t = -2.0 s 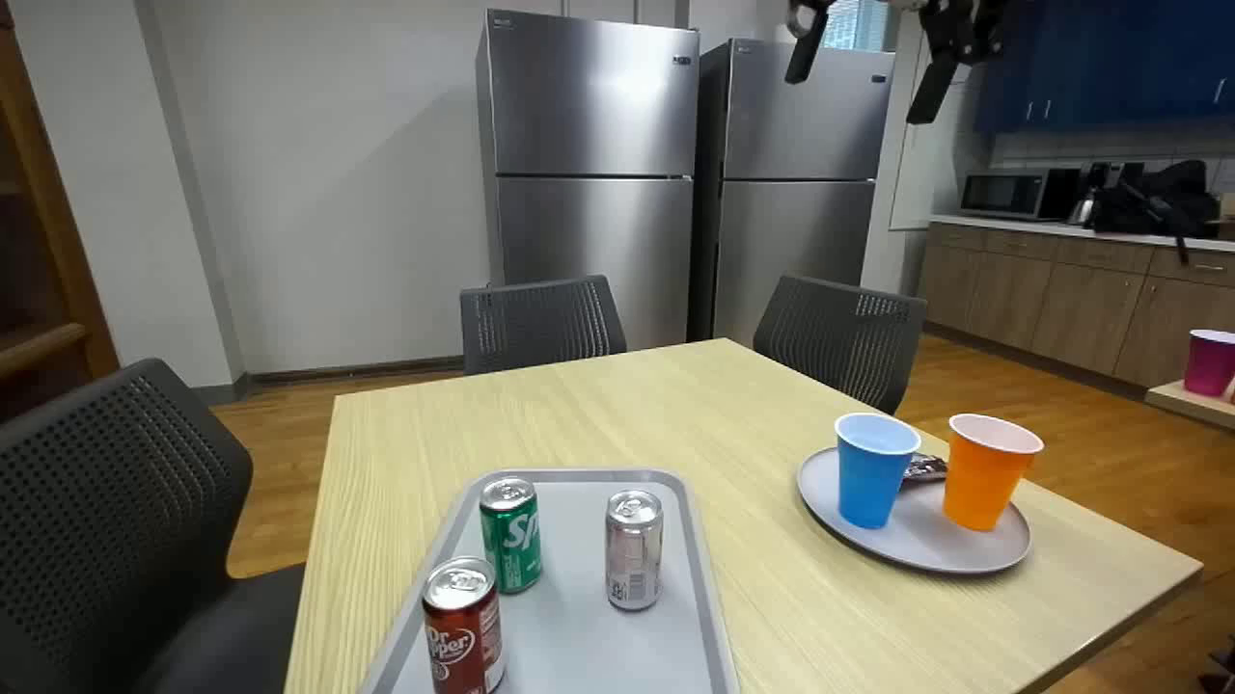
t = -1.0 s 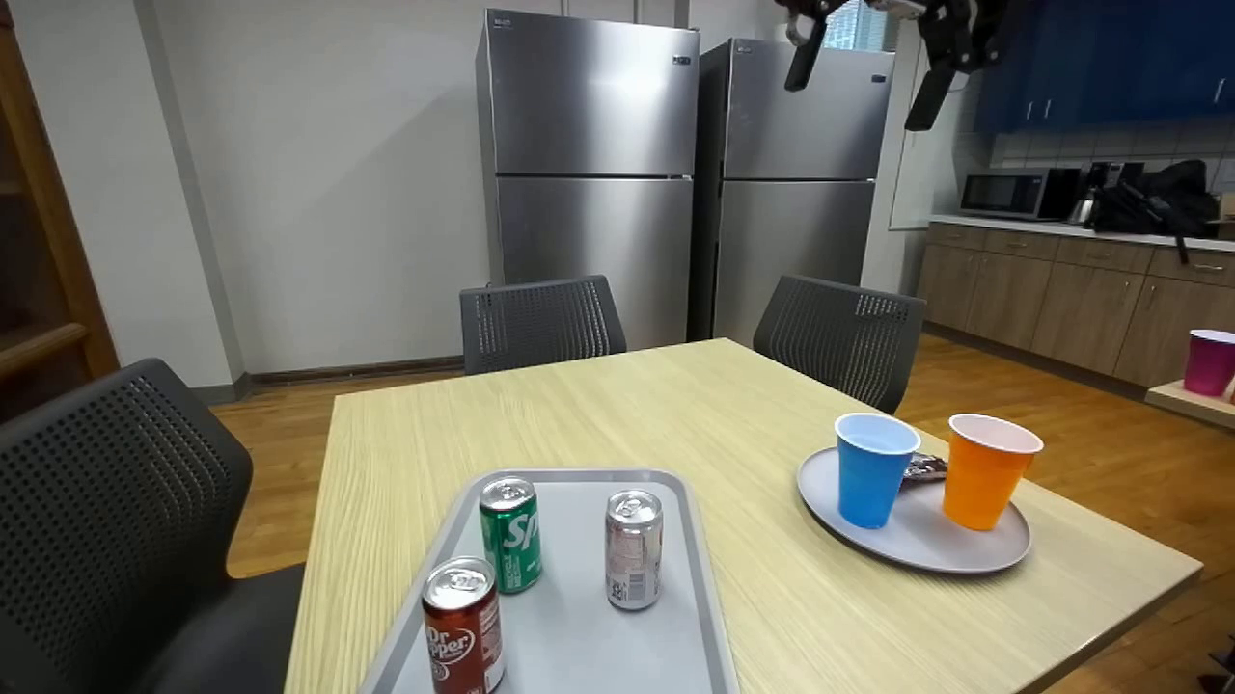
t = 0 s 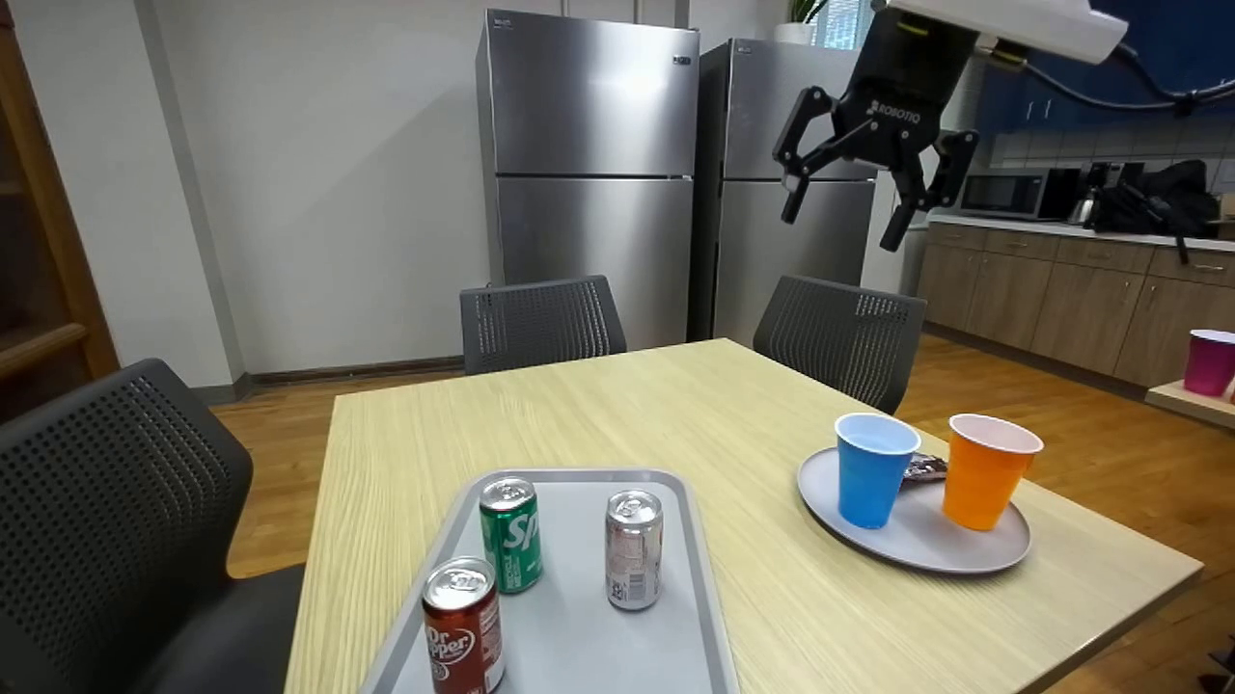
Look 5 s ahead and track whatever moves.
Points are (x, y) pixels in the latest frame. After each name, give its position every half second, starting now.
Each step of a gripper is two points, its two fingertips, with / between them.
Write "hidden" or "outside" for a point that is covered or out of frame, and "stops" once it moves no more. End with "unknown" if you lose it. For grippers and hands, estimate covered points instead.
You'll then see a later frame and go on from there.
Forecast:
blue plastic cup: (874, 470) (874, 470) (874, 470) (874, 470) (874, 470) (874, 470) (874, 470) (874, 470) (874, 470) (873, 463) (852, 422)
gripper: (883, 246)/(792, 223) (897, 287)/(811, 273) (890, 324)/(808, 314) (890, 348)/(810, 342) (899, 375)/(820, 372) (895, 399)/(817, 398) (886, 419)/(809, 418) (884, 431)/(809, 432) (863, 441)/(822, 442) (845, 438)/(842, 438) (826, 394)/(822, 394)

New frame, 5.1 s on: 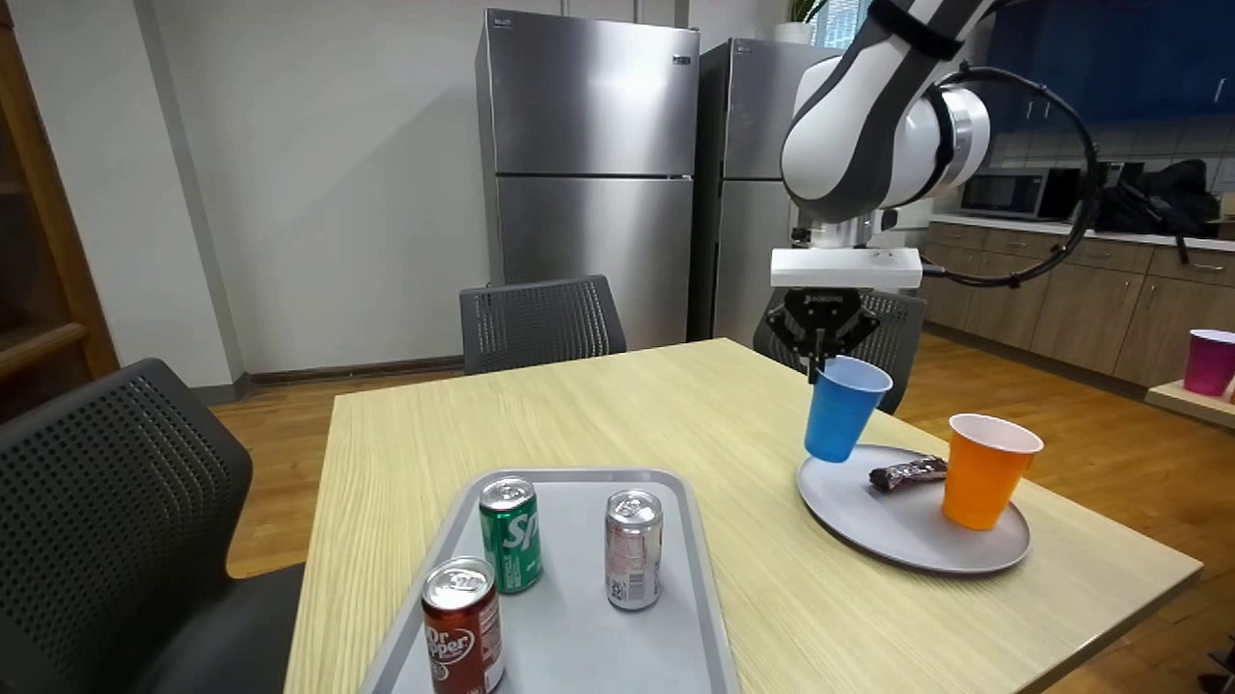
blue plastic cup: (843, 407) (802, 392) (774, 403) (764, 417) (757, 428) stops
gripper: (816, 381)/(813, 381) (778, 366)/(774, 366) (748, 379)/(745, 379) (741, 394)/(738, 394) (750, 396)/(728, 397) (762, 366)/(705, 366) (798, 338)/(733, 335) (866, 350)/(795, 345) (937, 381)/(858, 375) (989, 414)/(904, 406) (1020, 437)/(932, 428)

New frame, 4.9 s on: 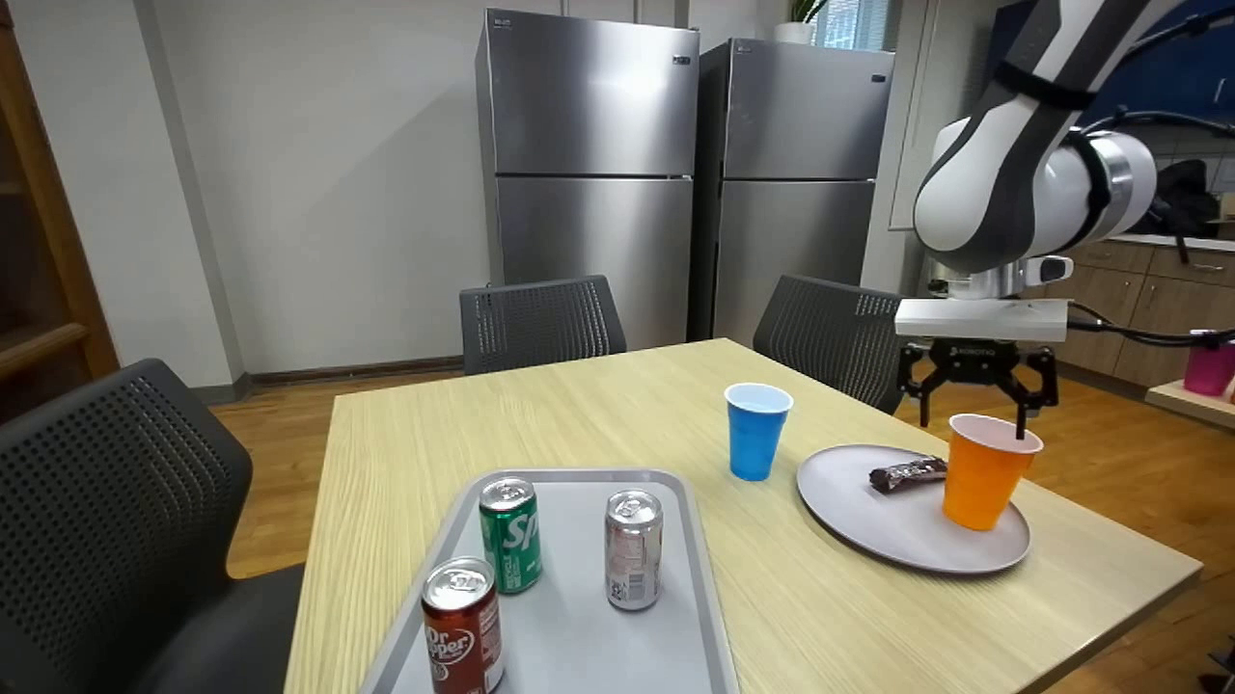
orange plastic cup: (986, 470) (998, 470) (1009, 470) (1002, 465) (957, 449) (912, 433) (891, 447) (890, 486) (888, 524) (901, 545) (922, 552)
gripper: (1018, 434)/(930, 426) (1024, 449)/(942, 441) (998, 452)/(968, 449) (980, 444)/(977, 444) (940, 411)/(937, 410) (884, 395)/(880, 395) (835, 419)/(831, 419) (816, 462)/(812, 462) (832, 498)/(829, 498) (863, 526)/(859, 527) (881, 527)/(878, 528)

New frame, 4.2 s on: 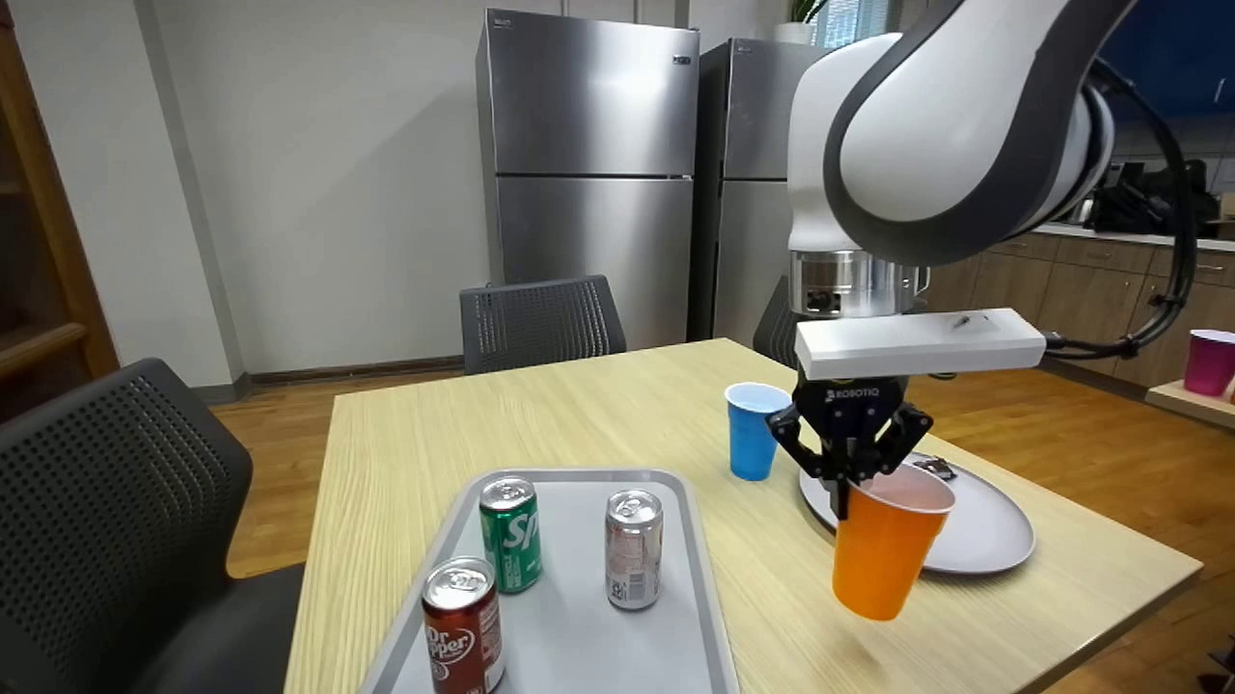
orange plastic cup: (888, 540) (909, 548) (931, 556) (952, 563) (955, 569) stops
gripper: (845, 512)/(842, 513) (869, 526)/(865, 526) (890, 532)/(886, 533) (907, 547)/(903, 548) (924, 550)/(897, 556) (933, 512)/(853, 524) (933, 462)/(837, 463) (961, 430)/(870, 425) (972, 440)/(886, 433) (954, 458)/(877, 446) (934, 468)/(865, 454)

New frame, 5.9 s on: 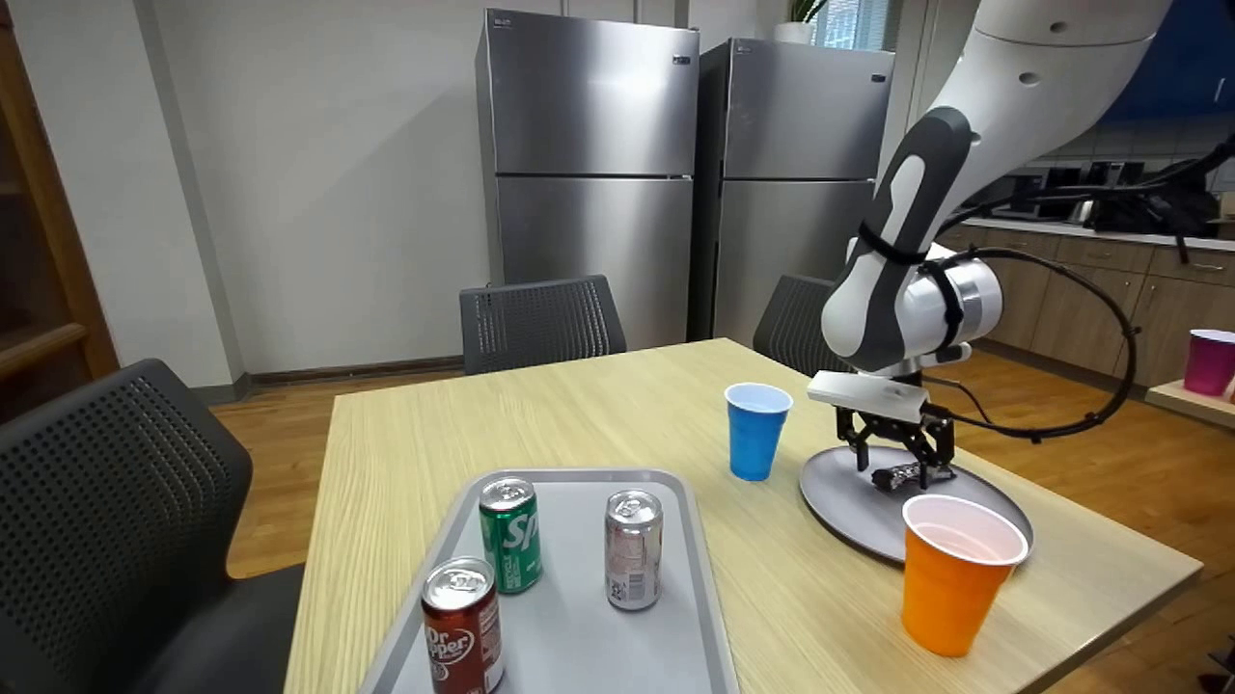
brown wrapped candy bar: (913, 474) (908, 468) (907, 462) (899, 450) (887, 434) (876, 425) (857, 427) (831, 444) (820, 472) (819, 502) (824, 517)
round gray plate: (917, 511) (934, 512) stops
gripper: (927, 485)/(866, 470) (903, 479)/(880, 473) (906, 475)/(894, 472) (896, 464)/(884, 461) (882, 446)/(870, 443) (874, 437)/(861, 434) (859, 439)/(846, 437) (834, 453)/(820, 451) (817, 488)/(802, 487) (824, 513)/(808, 513) (833, 529)/(817, 529)

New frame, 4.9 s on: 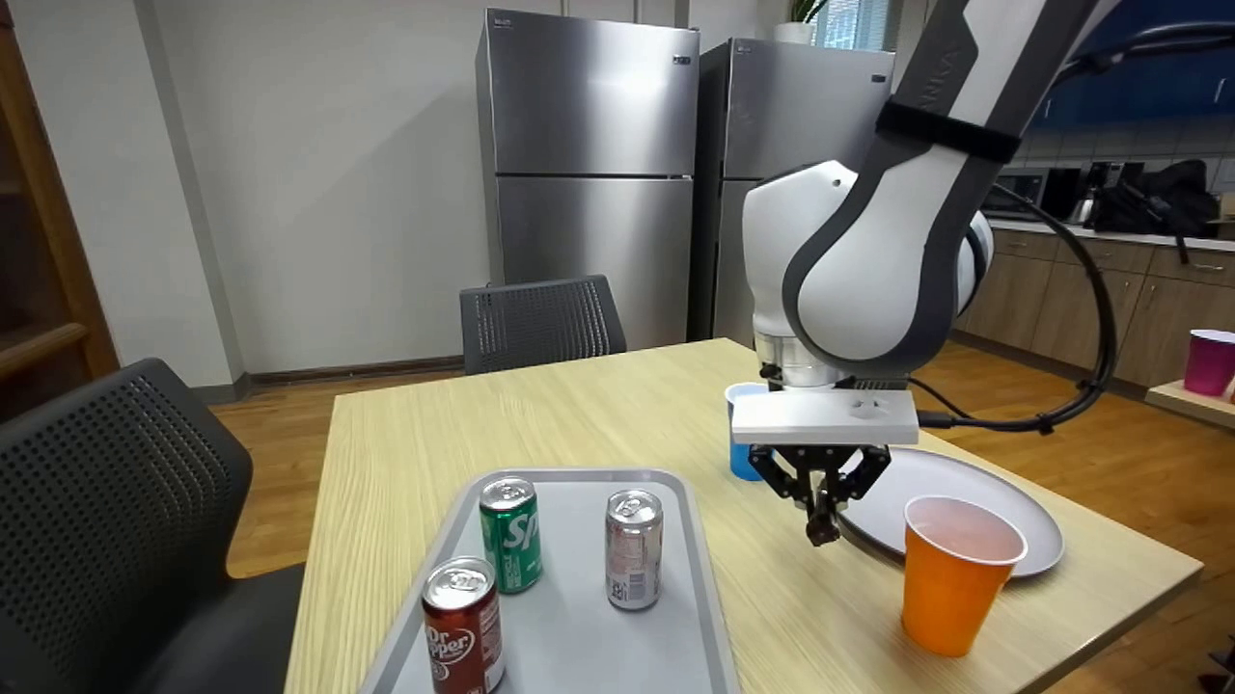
brown wrapped candy bar: (824, 515) (824, 522) (836, 565) stops
gripper: (831, 526)/(815, 526) (832, 532)/(816, 533) (836, 529)/(800, 529) (838, 498)/(758, 499) (798, 462)/(713, 461) (769, 423)/(679, 422) (762, 415)/(667, 420) (763, 415)/(668, 420) (762, 422)/(667, 428) (737, 448)/(644, 461) (722, 472)/(634, 494)

